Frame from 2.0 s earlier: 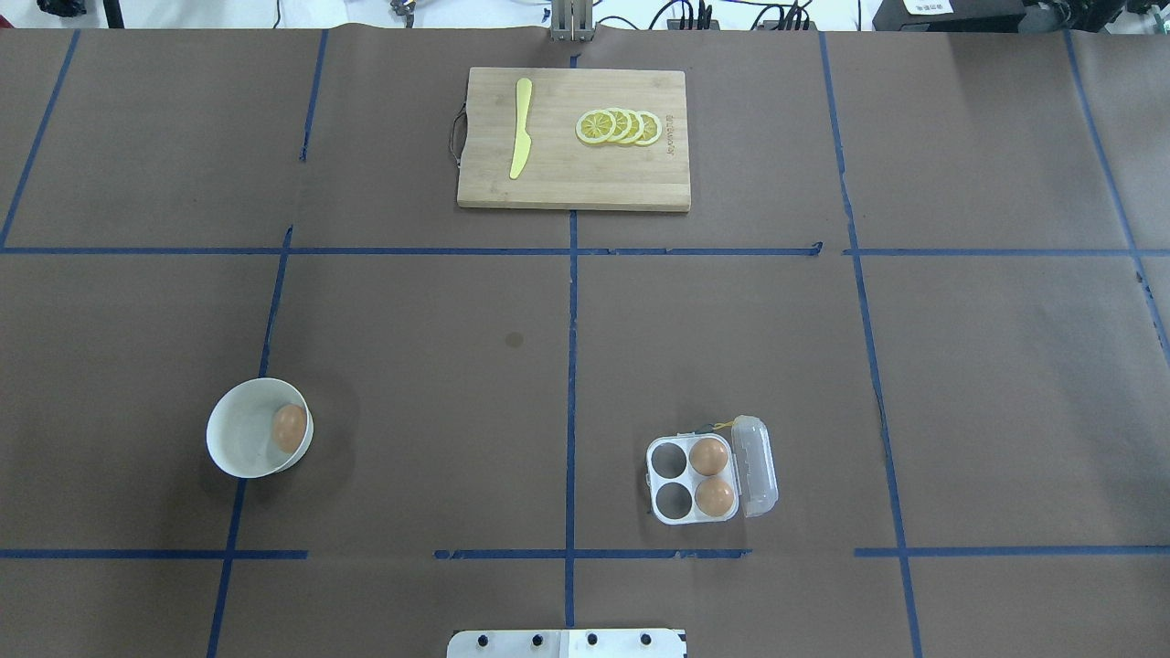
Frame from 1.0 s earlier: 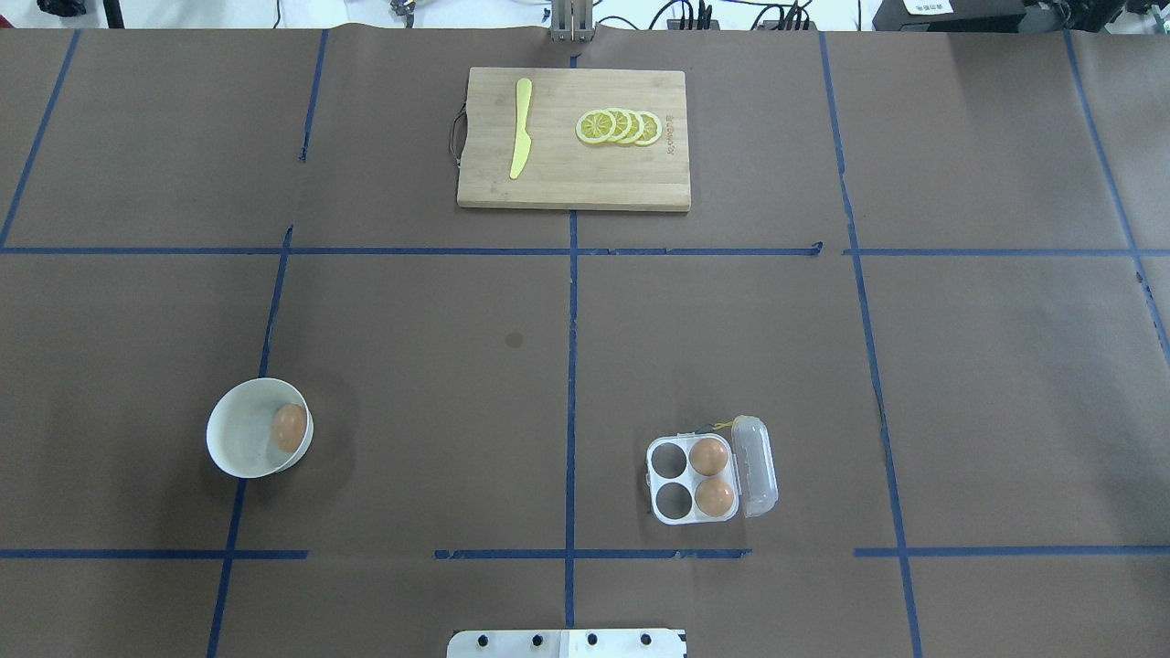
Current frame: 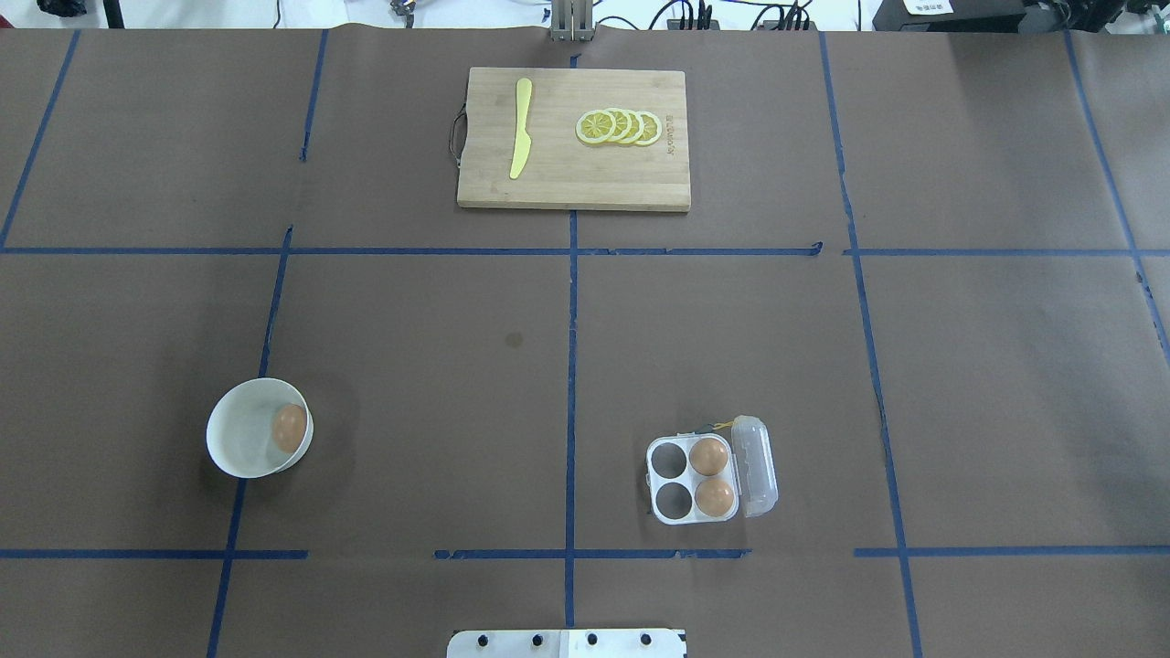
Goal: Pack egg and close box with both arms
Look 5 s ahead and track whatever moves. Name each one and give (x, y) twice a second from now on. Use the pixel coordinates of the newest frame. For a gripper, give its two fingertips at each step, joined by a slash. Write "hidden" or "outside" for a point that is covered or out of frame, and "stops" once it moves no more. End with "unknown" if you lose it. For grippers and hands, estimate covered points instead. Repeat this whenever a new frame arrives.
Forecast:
brown egg: (289, 428) (289, 428) (289, 428) (289, 428) (289, 428) (289, 427) (287, 422) (286, 429) (283, 434) (282, 435) (260, 370)
robot's left gripper: outside outside (119, 290)/(173, 293) (194, 362)/(246, 357) (223, 407)/(275, 401) (240, 430)/(290, 426) (252, 429)/(301, 426) (254, 429)/(303, 426) (253, 429)/(301, 426) (263, 423)/(296, 422) (243, 355)/(276, 362)

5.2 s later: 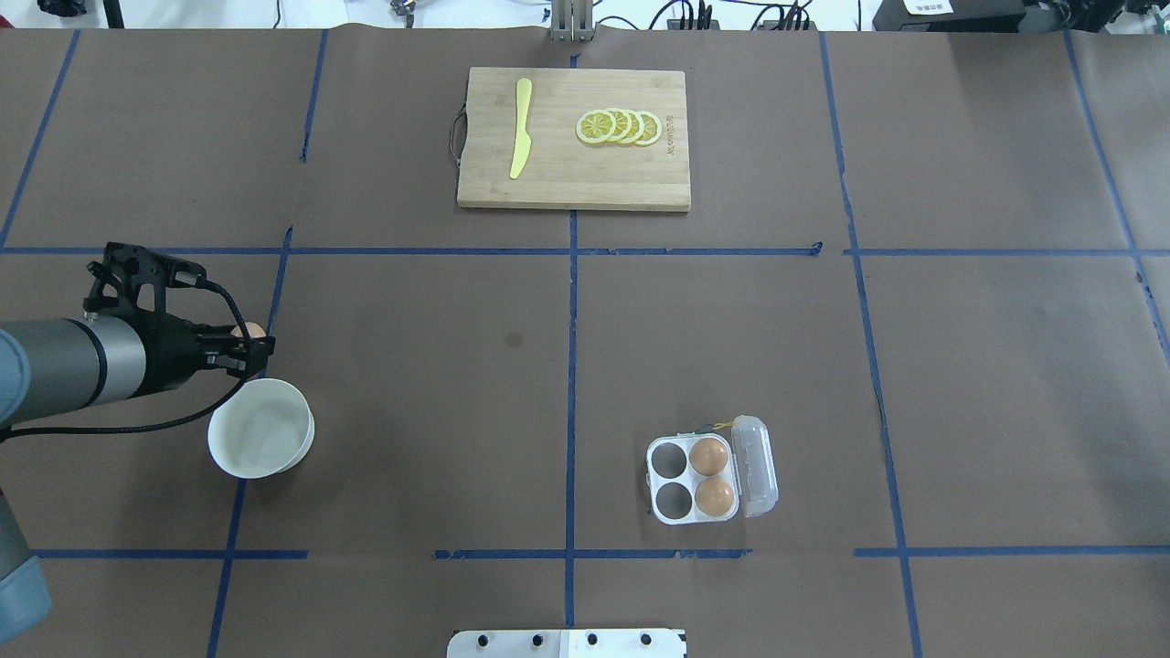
brown egg: (250, 340) (348, 291) (451, 289) (566, 368) (650, 426) (693, 453) (675, 453) stops
robot's left gripper: (240, 321)/(272, 334) (322, 257)/(349, 283) (470, 259)/(492, 291) (594, 368)/(607, 405) (680, 427)/(693, 464) (696, 433)/(709, 470) (691, 428)/(705, 470) (683, 415)/(704, 476) (650, 362)/(674, 424) (557, 289)/(583, 345) (324, 195)/(369, 249)

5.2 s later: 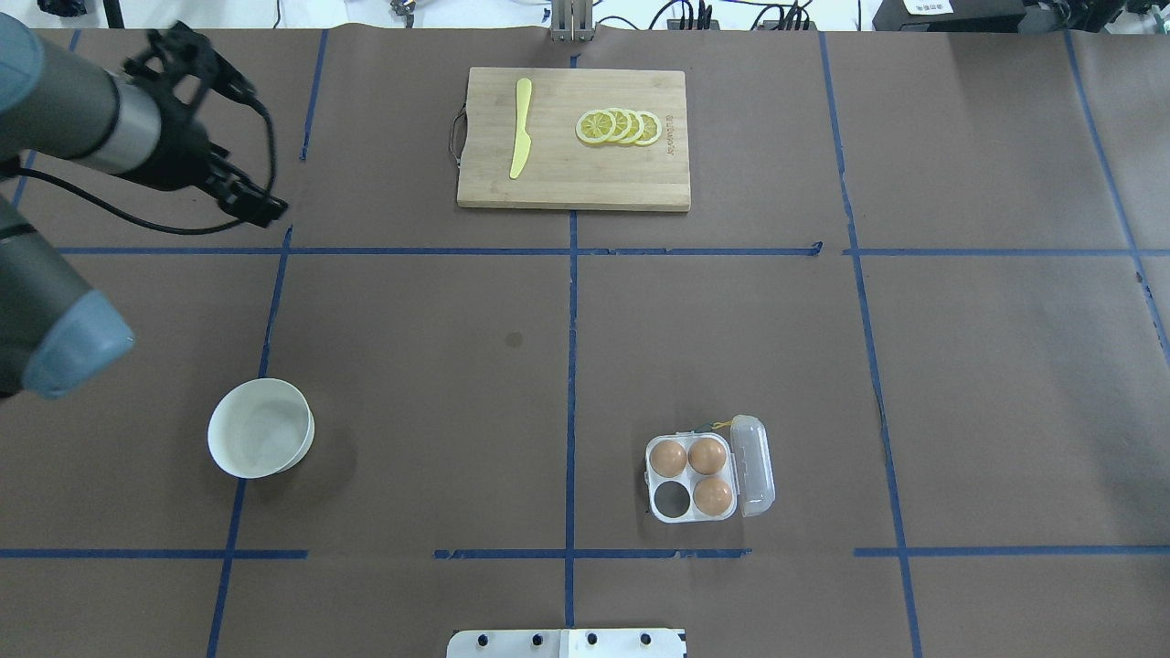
robot's left gripper: (227, 166)/(281, 215) outside outside outside outside stops
robot's right gripper: outside outside outside (1063, 318)/(1087, 317) (927, 391)/(942, 392) (767, 456)/(783, 457) (698, 456)/(715, 458) (754, 413)/(773, 415) (902, 369)/(923, 367) (1123, 329)/(1144, 323) outside

